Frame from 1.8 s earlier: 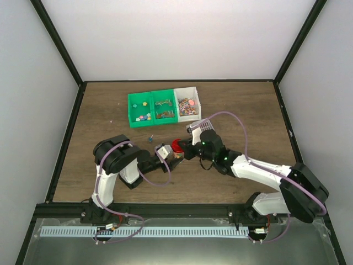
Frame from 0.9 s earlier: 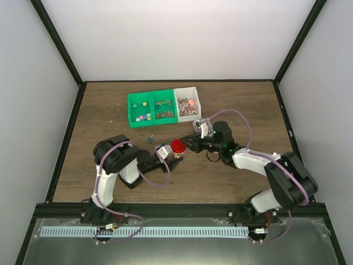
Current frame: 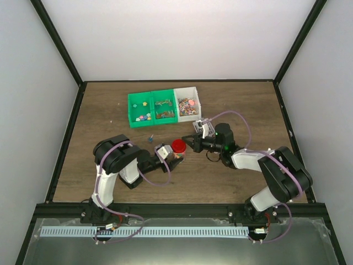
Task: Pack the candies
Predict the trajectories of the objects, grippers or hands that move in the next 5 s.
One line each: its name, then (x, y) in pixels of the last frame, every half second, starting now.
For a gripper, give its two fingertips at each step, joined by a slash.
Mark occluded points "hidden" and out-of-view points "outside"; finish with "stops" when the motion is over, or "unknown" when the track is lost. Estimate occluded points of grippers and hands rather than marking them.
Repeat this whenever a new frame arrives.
robot's right gripper: (182, 139)/(182, 139) (184, 143)/(184, 143) (183, 161)/(183, 161) (184, 139)/(187, 137) (184, 138)/(187, 137) (184, 139)/(187, 138) (184, 139)/(187, 138) (184, 138)/(187, 137) (185, 136)/(188, 135) (181, 135)/(184, 134) (179, 136)/(181, 136)

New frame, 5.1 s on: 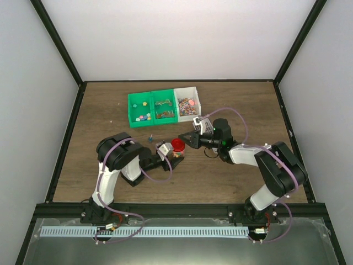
red-lidded candy jar: (178, 149) (178, 149) (178, 149) (178, 149) (178, 149) (178, 151) (179, 155) (180, 158) (180, 158) (180, 157) (180, 155)
robot's left gripper: (177, 148)/(184, 158) (177, 148)/(184, 158) (177, 149)/(183, 158) (178, 150)/(184, 160) (177, 149)/(183, 158) (176, 150)/(182, 160) (181, 157)/(184, 168) (181, 159)/(184, 170) (181, 158)/(184, 169) (181, 157)/(184, 168) (181, 155)/(184, 166)
robot's right gripper: (179, 137)/(181, 136) (180, 138)/(181, 138) (180, 138)/(181, 138) (182, 141)/(182, 141) (181, 160)/(181, 160) (185, 154)/(187, 153) (182, 142)/(185, 141) (181, 146)/(182, 145) (182, 147)/(182, 147) (186, 151)/(186, 151) (189, 163)/(190, 162)

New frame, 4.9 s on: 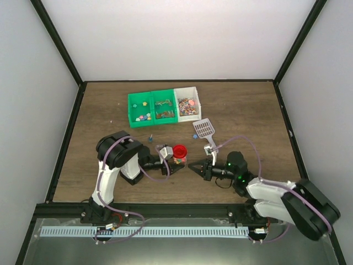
robot's right gripper: (189, 165)/(189, 165) (186, 141)/(188, 140) (179, 144)/(180, 143) (179, 144)/(179, 144) (181, 146)/(181, 146) (183, 152)/(183, 152) (185, 163)/(185, 162) (179, 141)/(180, 140) (178, 145)/(179, 144) (179, 145)/(179, 145) (182, 149)/(182, 149)

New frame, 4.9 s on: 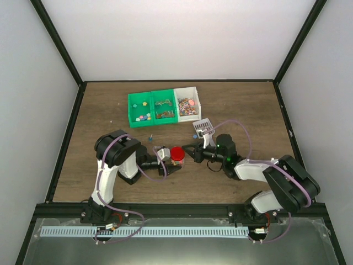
red-lidded candy jar: (177, 157) (177, 156) (176, 156) (176, 156) (176, 156) (176, 156) (176, 156) (176, 153) (176, 149) (176, 143) (175, 143)
robot's left gripper: (178, 156)/(181, 167) (178, 156)/(180, 167) (178, 156)/(180, 167) (178, 156)/(180, 167) (178, 156)/(180, 167) (178, 155)/(180, 167) (178, 155)/(180, 166) (177, 153)/(180, 164) (176, 148)/(180, 158) (176, 142)/(181, 152) (172, 142)/(180, 154)
robot's right gripper: (182, 149)/(182, 148) (182, 170)/(182, 170) (186, 151)/(188, 150) (179, 147)/(181, 146) (178, 145)/(178, 144) (180, 146)/(180, 146) (182, 148)/(182, 148) (179, 164)/(179, 164) (182, 171)/(182, 170) (187, 166)/(187, 166) (188, 165)/(188, 165)

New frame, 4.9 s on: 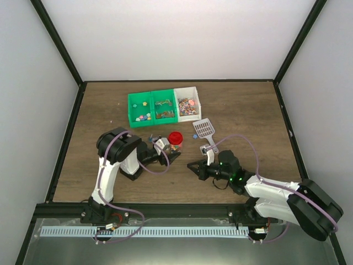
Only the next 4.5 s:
robot's left gripper: (172, 142)/(180, 153) (166, 143)/(176, 156) (161, 146)/(172, 157) (157, 138)/(168, 148) (148, 135)/(162, 142) (132, 125)/(151, 130) (105, 122)/(126, 122) (101, 120)/(121, 119) (102, 123)/(121, 124) (102, 120)/(121, 120)
robot's right gripper: (188, 165)/(188, 165) (189, 165)/(189, 165) (197, 155)/(203, 154) (222, 138)/(239, 141) (244, 128)/(264, 134) (236, 126)/(258, 129) (233, 127)/(255, 128) stops

